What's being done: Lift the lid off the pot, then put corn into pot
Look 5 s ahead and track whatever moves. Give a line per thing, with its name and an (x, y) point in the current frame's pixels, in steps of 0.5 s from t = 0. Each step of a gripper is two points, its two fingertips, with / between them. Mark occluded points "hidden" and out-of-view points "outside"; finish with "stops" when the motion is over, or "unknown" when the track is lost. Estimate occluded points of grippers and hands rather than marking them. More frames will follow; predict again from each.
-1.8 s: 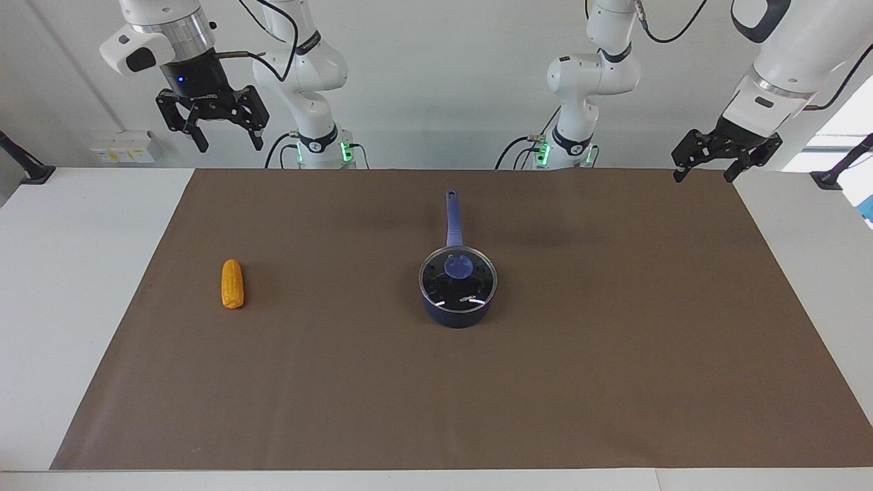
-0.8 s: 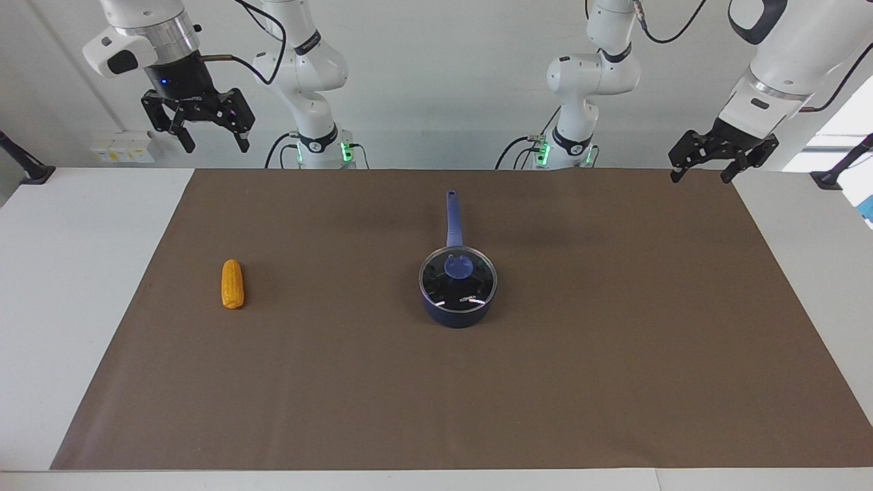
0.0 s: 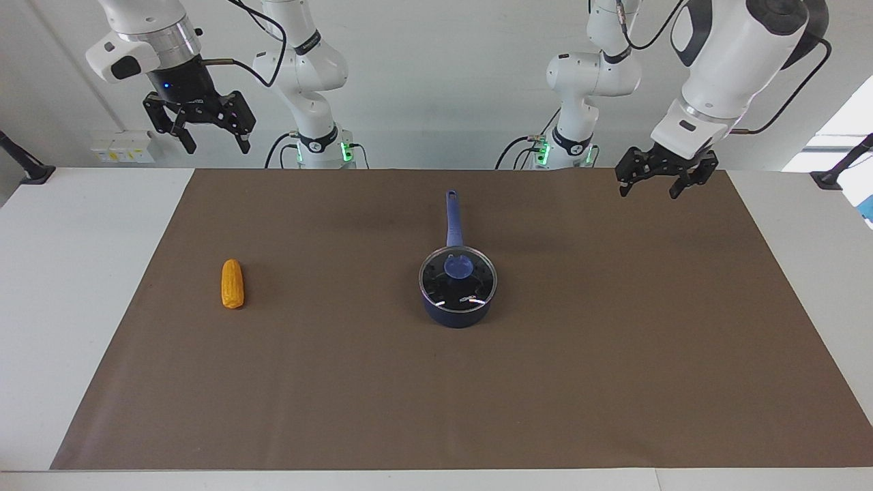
yellow corn cob: (232, 284) (232, 284) (232, 284) (232, 284) (232, 284) (232, 284) (232, 284) (232, 284) (229, 288) (217, 297) (207, 302)
robot's left gripper: (624, 193)/(671, 195) (564, 212)/(609, 211) (505, 239)/(546, 234) (463, 259)/(501, 251) (449, 267)/(487, 259) (444, 272)/(482, 264) (442, 275)/(480, 267) (440, 273)/(471, 267) (443, 273)/(469, 268) (449, 273)/(469, 269) (476, 270)/(494, 265)
robot's right gripper: (195, 150)/(245, 150) (196, 150)/(246, 150) (174, 152)/(223, 155) (191, 217)/(236, 220) (168, 278)/(213, 273) (196, 291)/(236, 280) (207, 298)/(245, 284) (211, 298)/(248, 283) (222, 297)/(239, 291) (215, 301)/(231, 295) (196, 307)/(214, 303)

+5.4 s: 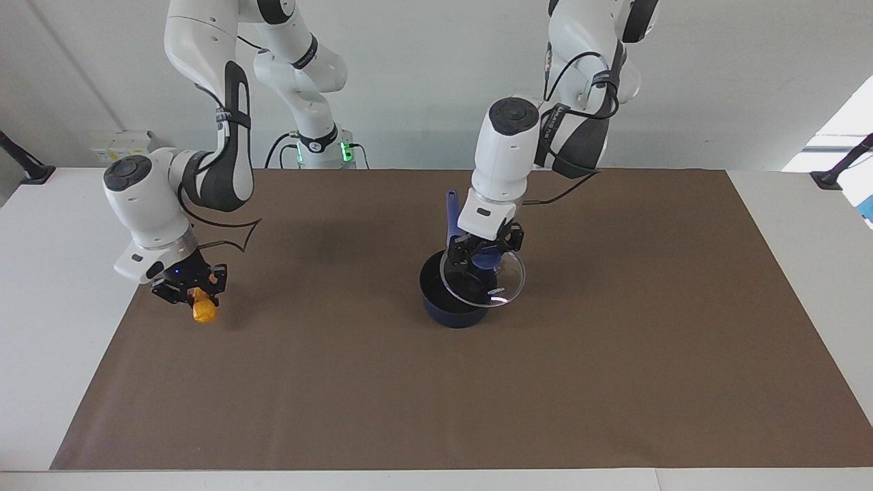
yellow corn cob: (202, 304) (249, 280) (301, 273) (422, 264) (438, 265) (452, 264) (459, 277) (460, 279) (457, 291) stops
glass lid with blue knob: (483, 274) (576, 288) (616, 292) (661, 294) (650, 293) stops
robot's left gripper: (525, 279)/(544, 276) (591, 285)/(611, 284) (638, 288)/(657, 290) (652, 289)/(671, 291) (643, 288)/(661, 291) (636, 287)/(668, 292) (647, 286)/(688, 292) (669, 267)/(713, 268) (680, 219)/(727, 218) (678, 201)/(725, 201) (670, 199)/(717, 200)
robot's right gripper: (214, 289)/(234, 285) (284, 279)/(303, 275) (374, 259)/(392, 257) (419, 269)/(437, 266) (433, 270)/(450, 267) (443, 273)/(460, 270) (453, 284)/(469, 280) (453, 286)/(469, 282) (440, 290)/(476, 281) (421, 299)/(463, 290) (369, 267)/(413, 261)

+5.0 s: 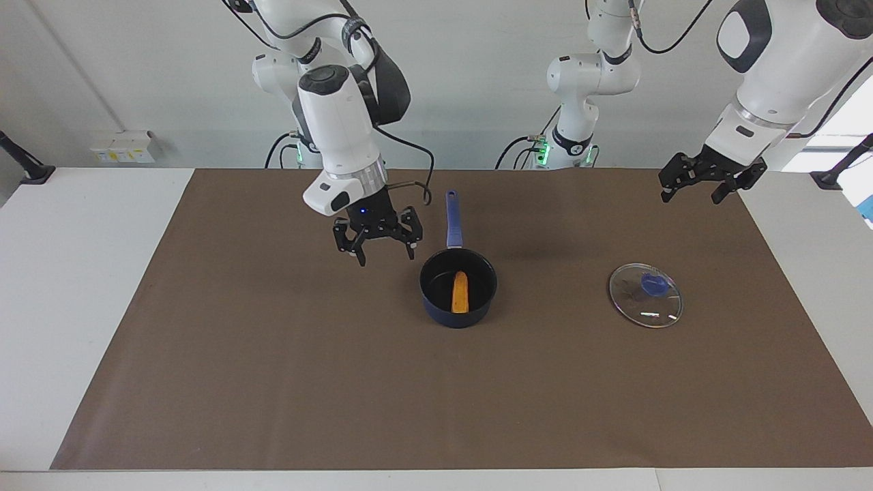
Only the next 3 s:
robot's right gripper: (367, 264)/(411, 258) (303, 215)/(350, 214) (239, 180)/(286, 184) (177, 167)/(228, 170) (189, 164)/(239, 165) (202, 163)/(252, 163) (208, 159)/(257, 158)

